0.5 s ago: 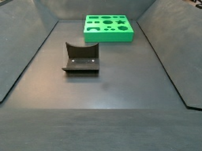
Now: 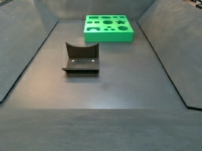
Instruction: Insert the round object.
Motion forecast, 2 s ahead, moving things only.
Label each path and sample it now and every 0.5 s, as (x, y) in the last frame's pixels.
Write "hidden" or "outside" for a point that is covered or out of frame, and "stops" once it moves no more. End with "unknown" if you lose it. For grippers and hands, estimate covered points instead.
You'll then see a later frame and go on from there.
purple cylinder: hidden (111, 1) (110, 6) (110, 11) (110, 14)

